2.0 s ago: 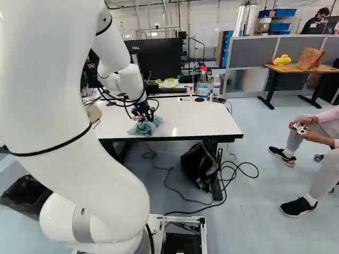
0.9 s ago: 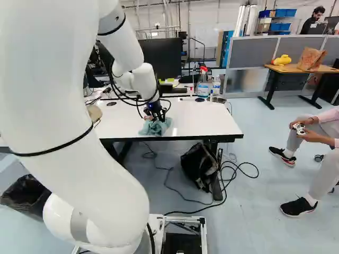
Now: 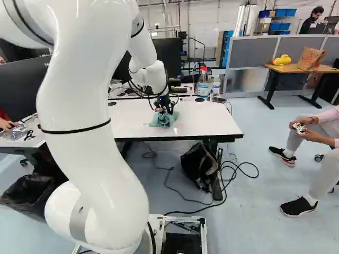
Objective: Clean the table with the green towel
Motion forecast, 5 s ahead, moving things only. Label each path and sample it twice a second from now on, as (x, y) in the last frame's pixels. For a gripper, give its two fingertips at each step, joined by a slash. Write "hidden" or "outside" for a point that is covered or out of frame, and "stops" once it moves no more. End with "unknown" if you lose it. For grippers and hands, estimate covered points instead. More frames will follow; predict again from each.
green towel: (164, 119) (160, 117) (153, 119) (148, 122) (144, 126) (140, 128) (135, 126) (127, 127) (121, 130) (122, 129) (128, 124)
robot's right gripper: (169, 120)/(172, 120) (165, 118)/(168, 118) (158, 120)/(161, 120) (152, 124)/(155, 124) (147, 128)/(151, 128) (146, 129)/(149, 129) (140, 123)/(143, 123) (131, 125)/(135, 125) (125, 129)/(128, 128) (125, 128)/(128, 127) (132, 122)/(135, 121)

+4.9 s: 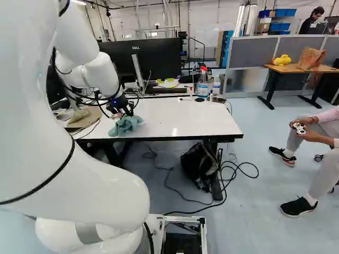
green towel: (126, 125) (136, 122) (145, 120) (152, 118) (155, 120) (154, 122) (155, 122) (159, 120) (158, 117) (151, 116) (146, 120)
robot's right gripper: (130, 123)/(134, 122) (139, 120)/(143, 120) (149, 118)/(152, 117) (156, 115)/(159, 115) (158, 119)/(161, 119) (159, 123)/(162, 123) (160, 123)/(163, 124) (165, 121)/(168, 122) (163, 118)/(166, 118) (156, 118)/(159, 118) (149, 121)/(152, 121)

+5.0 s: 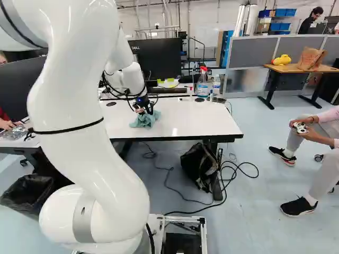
green towel: (146, 120) (141, 124) (145, 126) (153, 126) (160, 124) (160, 120) (154, 119) (147, 120) (140, 121) (138, 123) (142, 125)
robot's right gripper: (149, 121)/(152, 121) (146, 125)/(149, 125) (150, 127)/(153, 127) (158, 127)/(161, 127) (166, 125)/(169, 125) (166, 121)/(169, 121) (159, 120)/(162, 120) (152, 120)/(154, 120) (143, 121)/(146, 121) (140, 125)/(143, 125) (145, 128)/(148, 128)

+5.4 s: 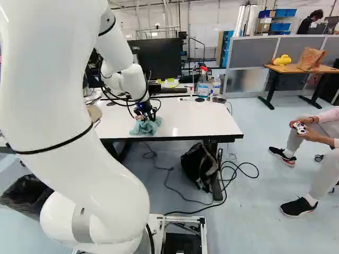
green towel: (146, 126) (145, 125) (139, 122) (130, 123) (122, 125) (119, 125) (122, 121) (130, 113) (135, 108) (135, 105) (133, 102)
robot's right gripper: (152, 128)/(155, 128) (151, 124)/(154, 124) (143, 120)/(146, 120) (135, 121)/(138, 120) (126, 123)/(129, 123) (123, 124)/(126, 123) (126, 119)/(129, 118) (134, 111)/(138, 110) (139, 106)/(142, 106) (139, 103)/(142, 103) (137, 100)/(140, 100)

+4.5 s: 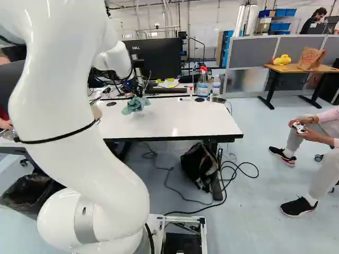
green towel: (136, 105) (133, 102) (131, 100) (129, 98) (129, 104) (130, 109) stops
robot's right gripper: (140, 103)/(143, 103) (137, 100)/(140, 100) (135, 98)/(137, 98) (132, 96)/(135, 95) (127, 95)/(138, 94) (122, 95)/(141, 93) (120, 97)/(139, 95) (119, 100)/(139, 98) (119, 103)/(140, 101) (119, 107)/(141, 104) (119, 111)/(142, 108)

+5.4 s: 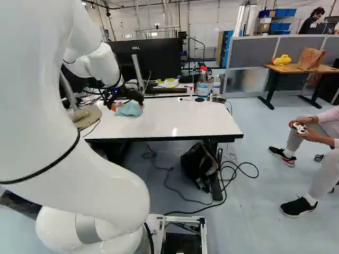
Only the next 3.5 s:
robot's right gripper: (120, 111)/(143, 108) (122, 111)/(145, 109) (126, 113)/(149, 111) (132, 115)/(154, 113) (138, 117)/(160, 116) (141, 119)/(164, 118) (143, 120)/(166, 120) (144, 121)/(168, 121)

